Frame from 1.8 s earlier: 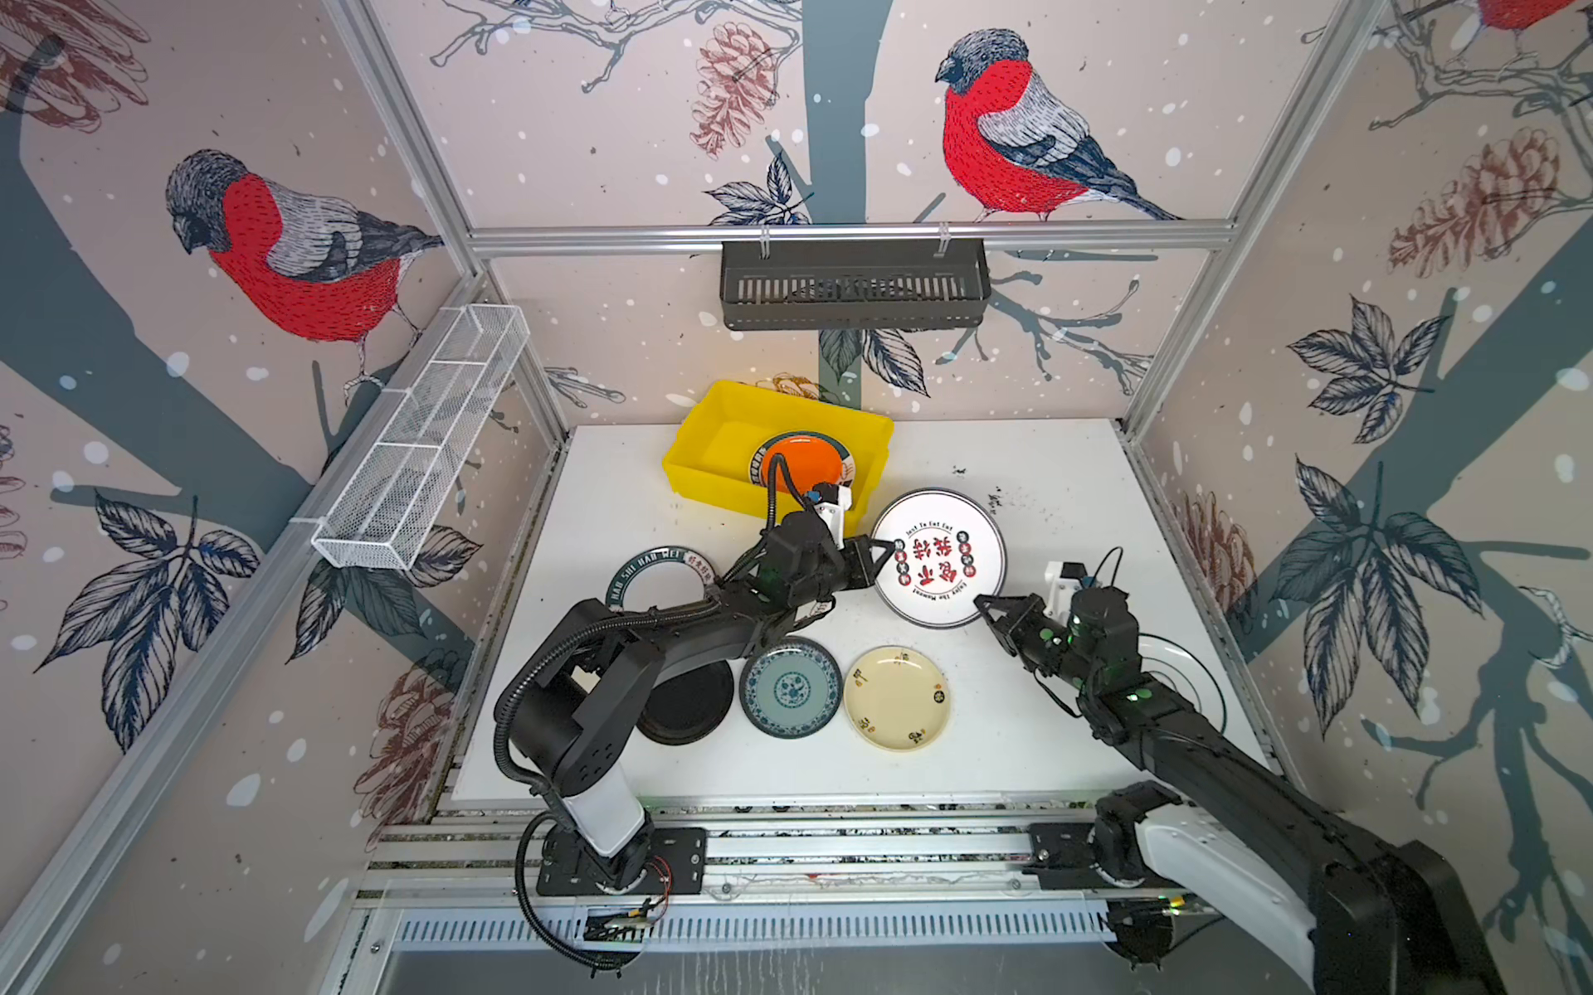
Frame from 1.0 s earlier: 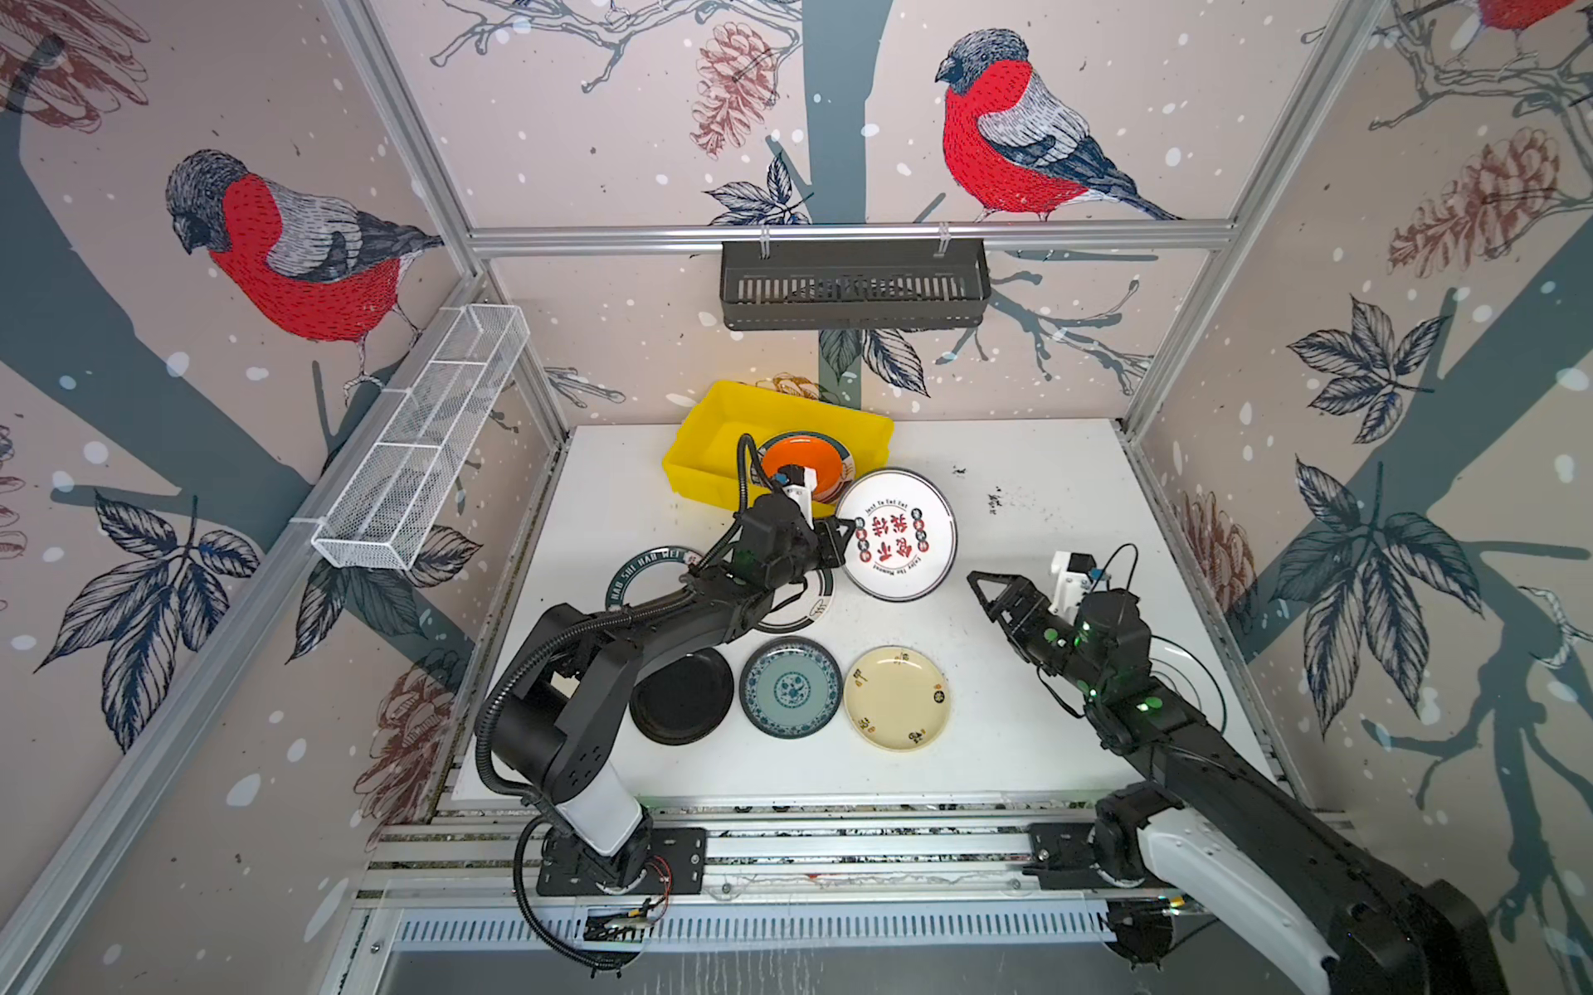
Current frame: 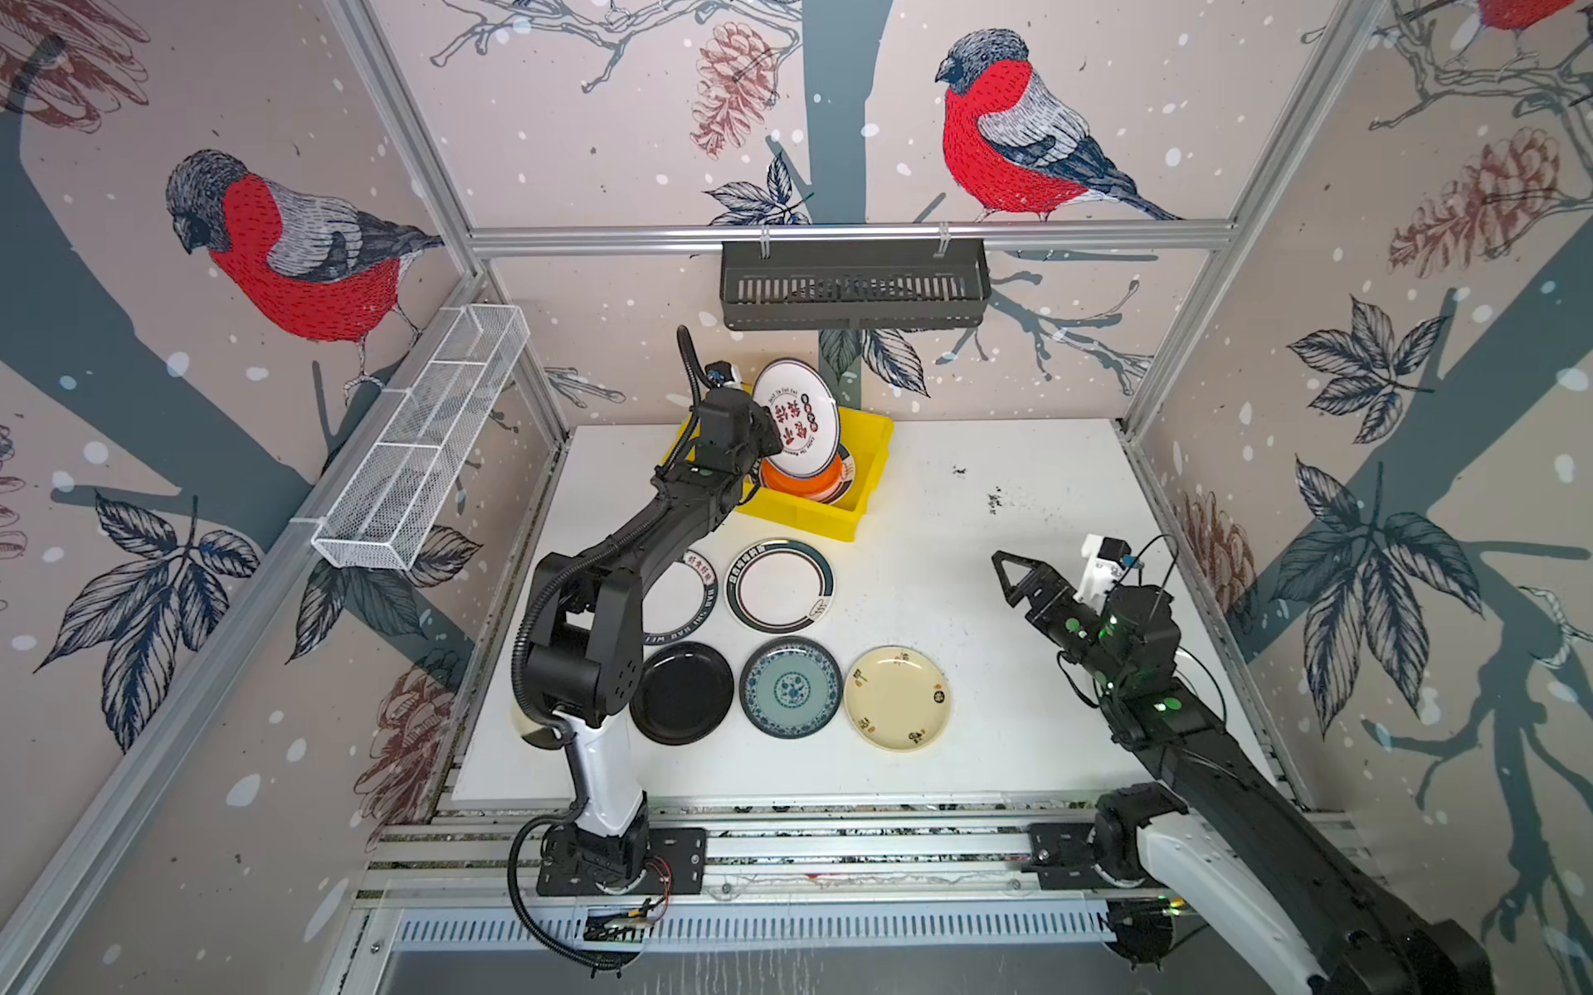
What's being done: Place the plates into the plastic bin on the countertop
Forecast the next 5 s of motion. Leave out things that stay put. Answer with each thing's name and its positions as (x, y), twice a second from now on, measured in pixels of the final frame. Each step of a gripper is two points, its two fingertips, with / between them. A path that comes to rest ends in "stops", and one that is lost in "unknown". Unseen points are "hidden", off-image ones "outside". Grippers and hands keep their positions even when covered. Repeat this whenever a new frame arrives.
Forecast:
white plate with red characters: (794, 418) (789, 436) (793, 443) (800, 449) (805, 458) (816, 464) stops
robot's left gripper: (760, 414)/(764, 413) (753, 432)/(756, 431) (757, 434)/(761, 433) (770, 438)/(773, 437) (762, 459)/(789, 453) (762, 461)/(812, 456) (751, 470)/(804, 468) (763, 505)/(817, 502) (766, 532)/(816, 535) stops
robot's right gripper: (996, 557)/(1022, 580) (992, 564)/(1019, 586) (990, 567)/(1019, 589) (988, 566)/(1018, 588) (990, 562)/(1022, 583) (993, 560)/(1027, 582) (1043, 542)/(1094, 577) (1072, 585)/(1124, 629) (1065, 618)/(1113, 664) (1065, 634)/(1112, 680) (1050, 625)/(1092, 667)

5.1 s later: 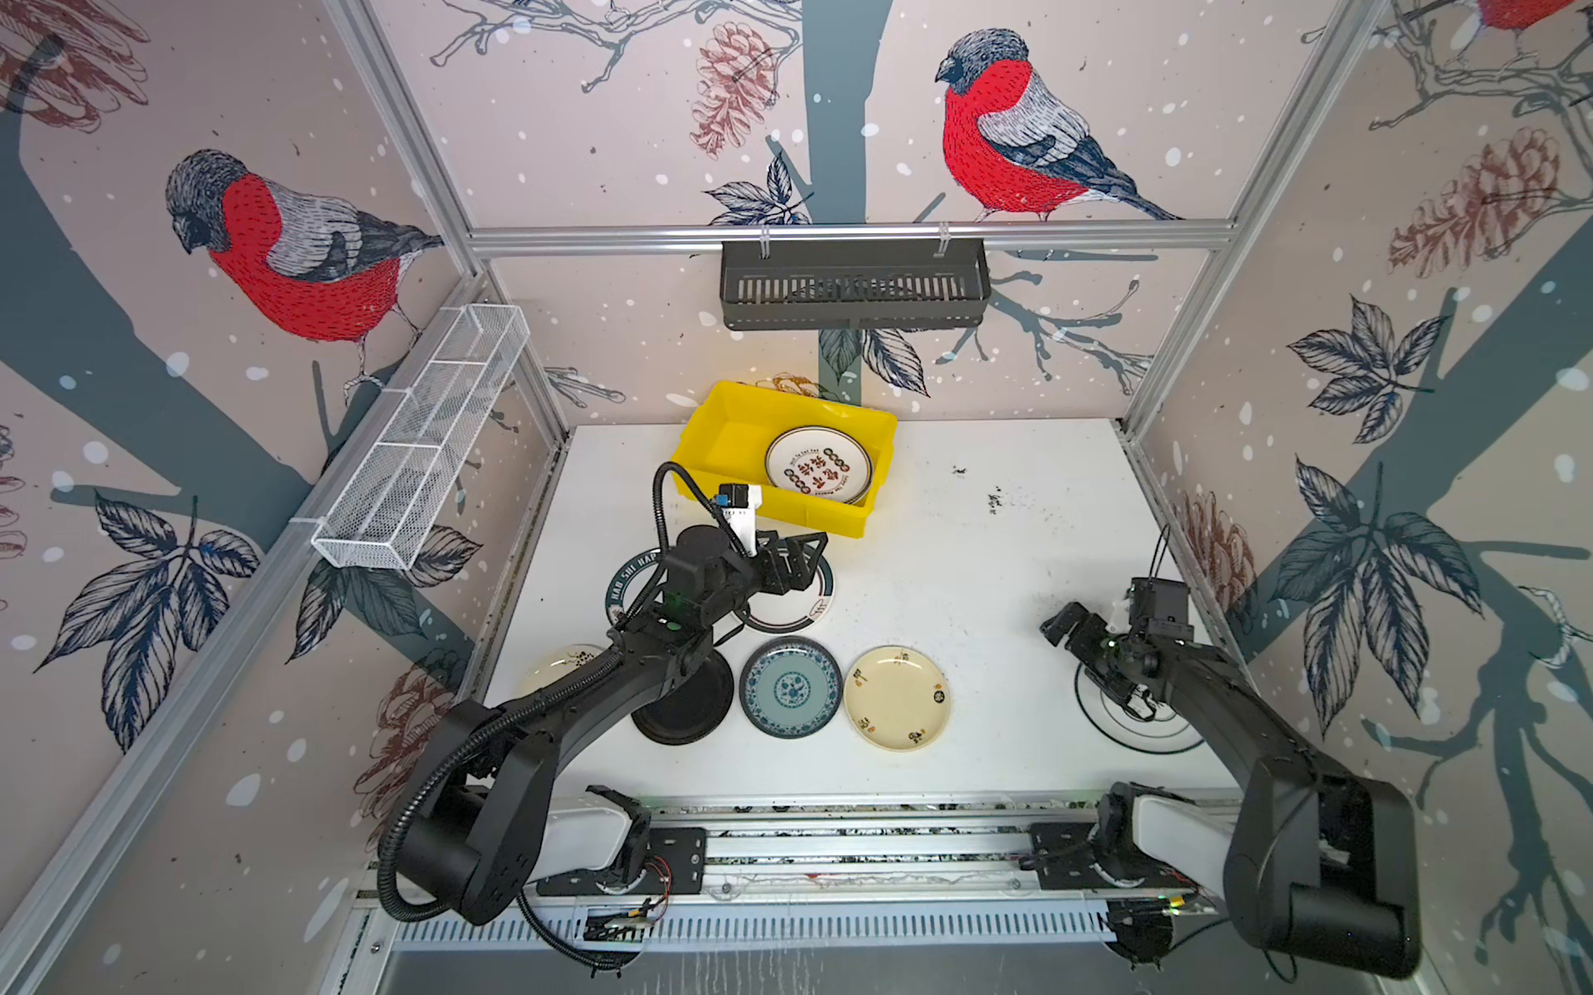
white plate with thin black rim: (1142, 696) (1132, 689) (1108, 682) (1105, 679) (1105, 679) (1105, 679) (1105, 674) (1091, 657) (1055, 632) (1020, 624) (1020, 622)
robot's left gripper: (779, 534)/(826, 537) (780, 535)/(826, 538) (781, 533)/(827, 537) (782, 532)/(829, 536) (785, 535)/(832, 540) (787, 539)/(833, 543) (789, 542)/(835, 546) (798, 542)/(844, 546) (803, 544)/(850, 548) (808, 541)/(855, 547) (844, 552)/(891, 562)
robot's right gripper: (1046, 622)/(1087, 664) (1038, 618)/(1075, 661) (1007, 608)/(1043, 647) (1013, 561)/(1058, 597) (1062, 622)/(1115, 664) (1058, 641)/(1105, 689) (1030, 609)/(1074, 651) (1001, 596)/(1041, 635) (971, 585)/(1009, 622) (933, 571)/(965, 606) (1004, 557)/(1037, 593)

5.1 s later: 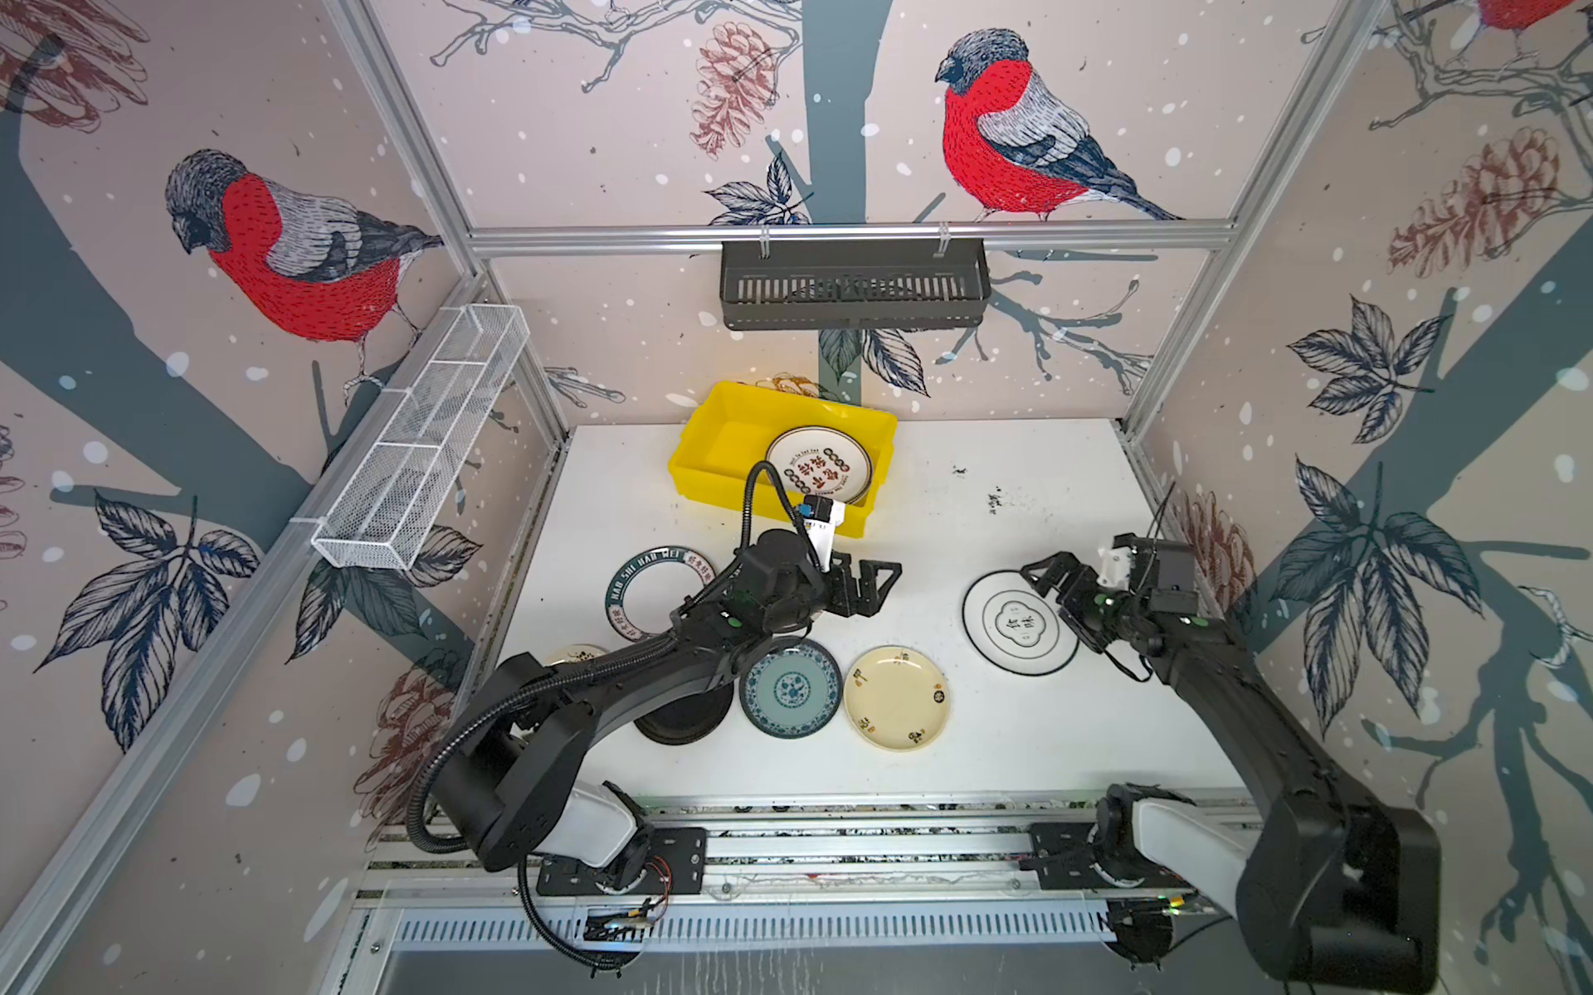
white plate with thin black rim: (1020, 622) (1020, 622) (1020, 622) (1020, 622) (1020, 622) (1013, 619) (1006, 607) (1001, 578) (995, 562) (982, 550) (961, 537)
robot's left gripper: (853, 558)/(901, 569) (889, 579)/(930, 587) (908, 585)/(947, 591) (908, 581)/(946, 587) (908, 577)/(948, 585) (909, 577)/(950, 586) (911, 577)/(953, 585) (925, 575)/(962, 580) (942, 569)/(963, 571) (957, 560)/(962, 560) (929, 537)/(933, 537)
robot's right gripper: (1025, 568)/(1058, 606) (1043, 609)/(1078, 651) (1041, 643)/(1070, 678) (1047, 652)/(1059, 670) (1056, 655)/(1060, 661) (1060, 648)/(1061, 649) (1053, 632)/(1053, 633) (1047, 608)/(1047, 610) (1035, 591)/(1035, 592) (1026, 586)/(1035, 601) (1015, 573)/(1039, 598)

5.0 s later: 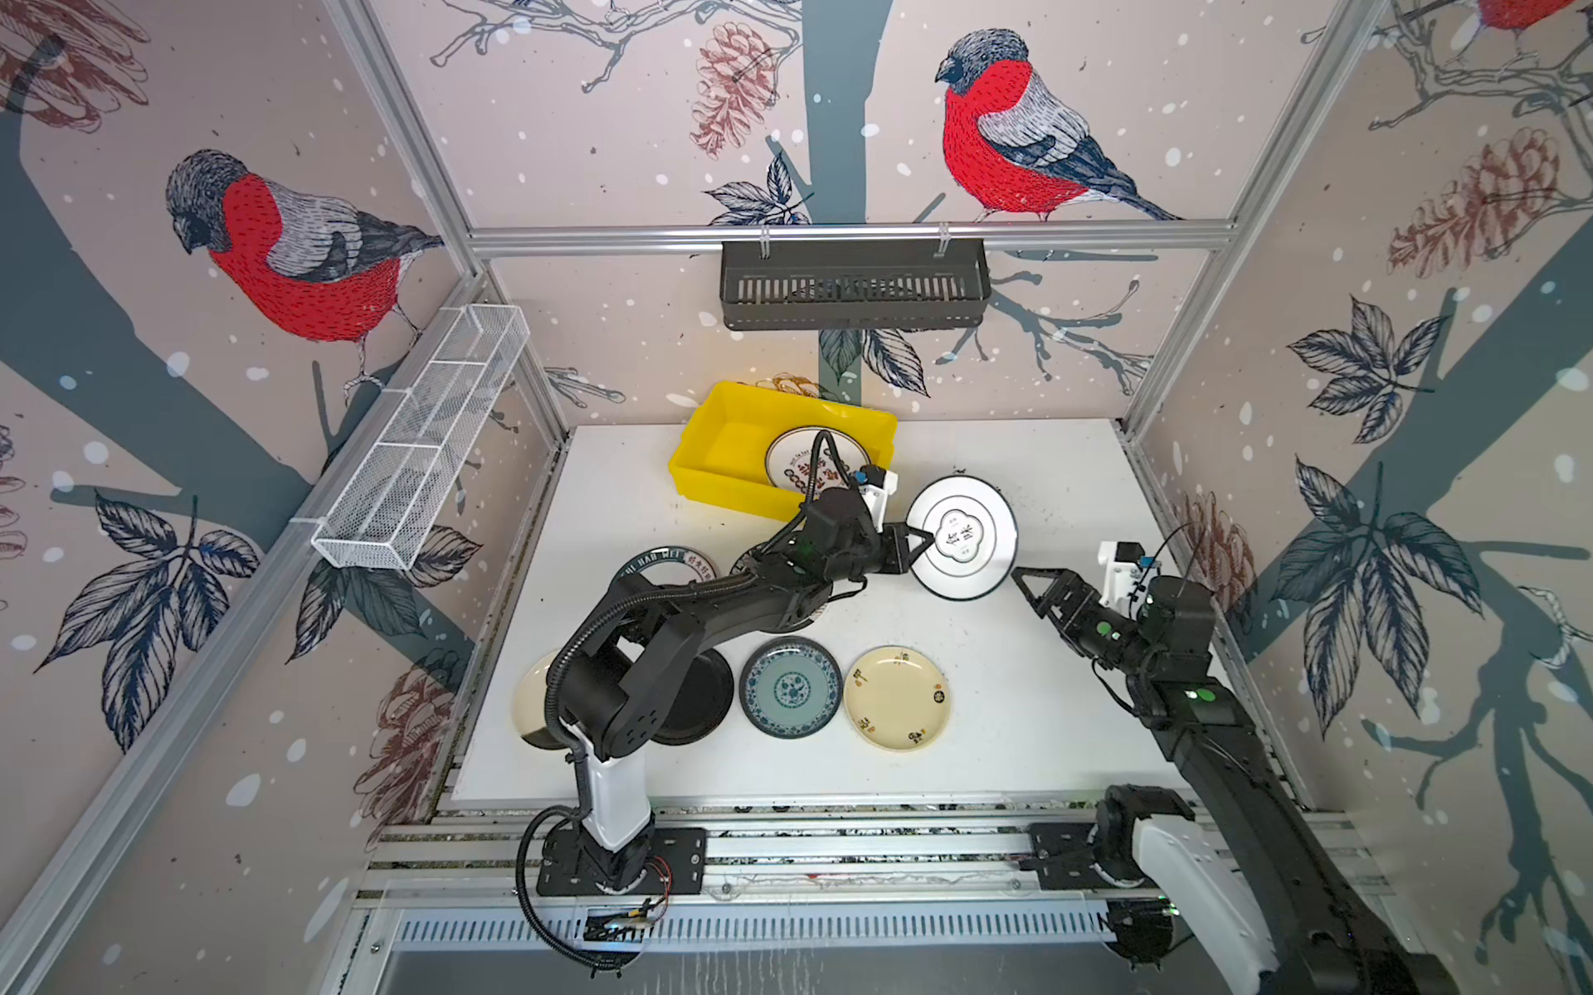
white plate with thin black rim: (961, 537) (894, 476) (834, 440) (803, 428) (811, 433) (819, 446) (820, 455) stops
robot's left gripper: (929, 537)/(933, 537) (871, 480)/(875, 479) (811, 433)/(815, 432) (783, 436)/(787, 435) (792, 434)/(797, 433) (797, 452)/(808, 448) (783, 457)/(818, 447) (771, 465)/(822, 452) (752, 481)/(806, 469) (745, 524)/(799, 514) (736, 542)/(789, 533)
robot's right gripper: (1015, 573)/(1039, 598) (1002, 541)/(1030, 559) (998, 556)/(1029, 571) (1008, 562)/(1044, 578) (1006, 568)/(1042, 587) (1006, 570)/(1042, 589) (1006, 571)/(1043, 590) (1000, 587)/(1037, 606) (965, 635)/(1000, 650) (938, 675)/(969, 691) (931, 691)/(958, 714)

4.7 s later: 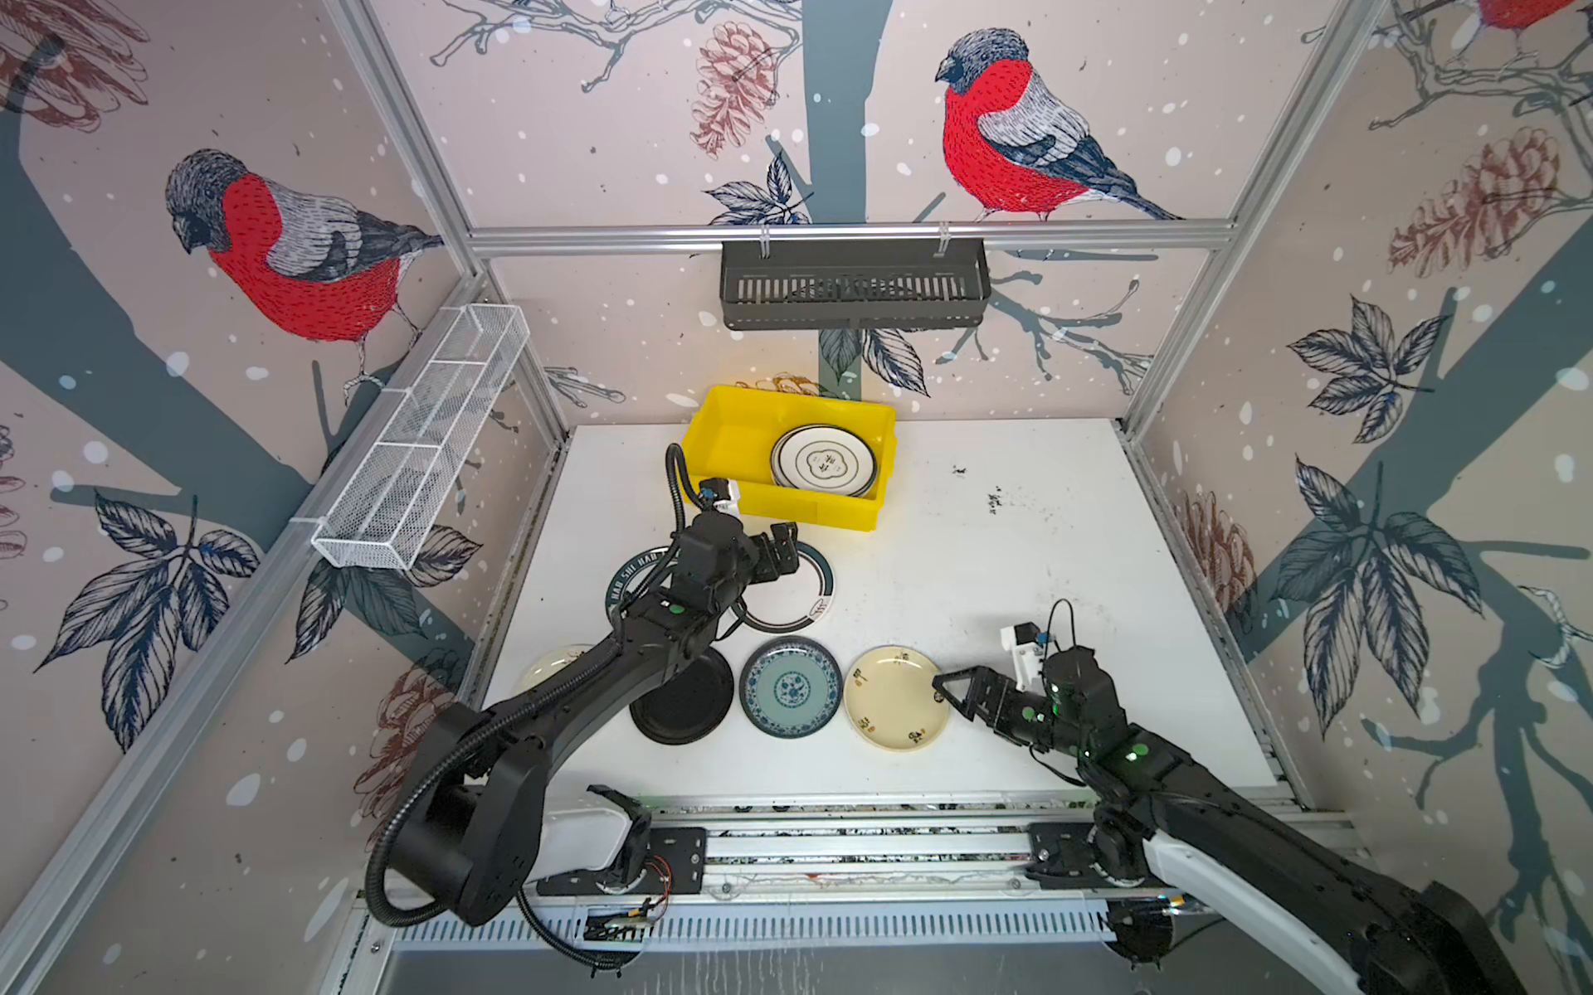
cream plate with small motifs: (896, 696) (896, 696) (896, 696) (884, 692) (892, 682) (905, 643) (898, 607) (889, 580) (882, 573) (868, 527) (846, 471)
robot's left gripper: (738, 536)/(793, 527) (738, 542)/(791, 533) (733, 555)/(786, 547) (745, 556)/(795, 549) (751, 565)/(800, 560) (762, 569)/(806, 564) (796, 567)/(828, 565) (829, 570)/(850, 569) (850, 567)/(853, 567) (842, 521)/(845, 521) (814, 443)/(817, 441)
robot's right gripper: (935, 681)/(964, 700) (928, 698)/(951, 718) (926, 704)/(942, 721) (911, 710)/(919, 719) (921, 711)/(922, 712) (934, 679)/(935, 680) (938, 613)/(939, 615) (922, 603)/(923, 604) (909, 599)/(924, 613) (926, 581)/(956, 603) (965, 586)/(992, 607)

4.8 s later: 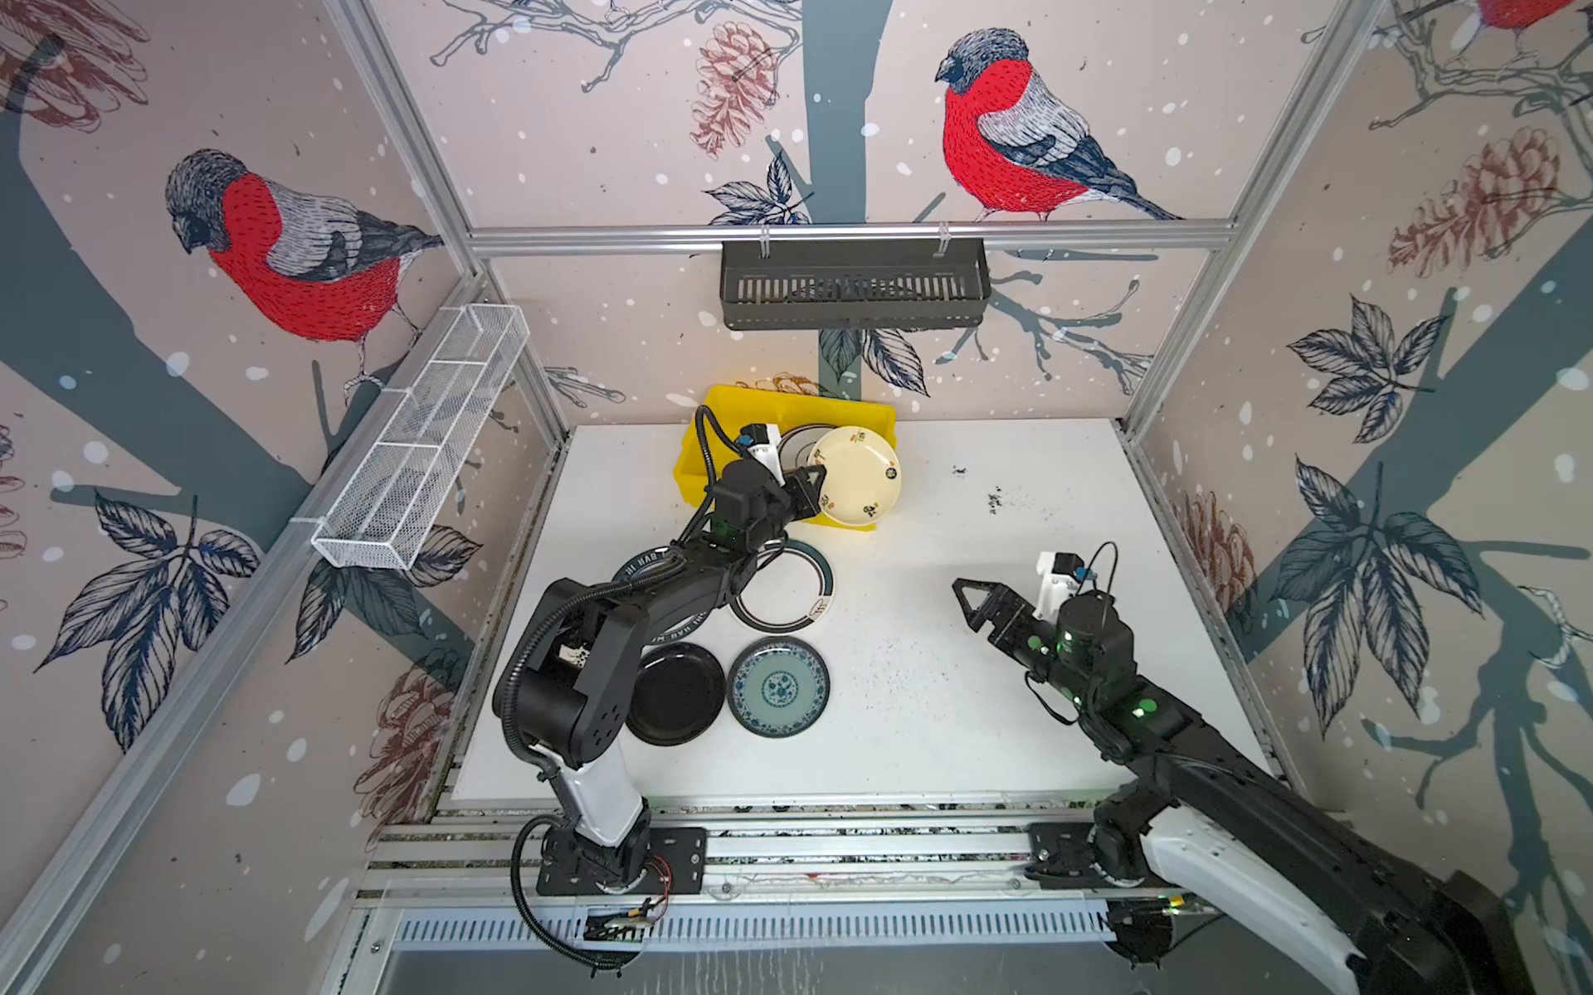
cream plate with small motifs: (851, 475) (839, 464) stops
robot's left gripper: (821, 469)/(824, 468) (803, 431)/(806, 429) (798, 437)/(801, 435) (796, 447)/(815, 442) (785, 449)/(833, 438) (778, 456)/(827, 446) (734, 483)/(792, 476) (679, 565)/(740, 554) (672, 589)/(732, 575) stops
robot's right gripper: (956, 584)/(984, 606) (974, 589)/(1002, 611) (968, 595)/(995, 618) (966, 597)/(993, 619) (967, 597)/(994, 619) (967, 599)/(993, 621) (911, 618)/(942, 633) (848, 641)/(879, 646) (821, 667)/(840, 668) (812, 674)/(826, 675) (810, 675)/(818, 676)

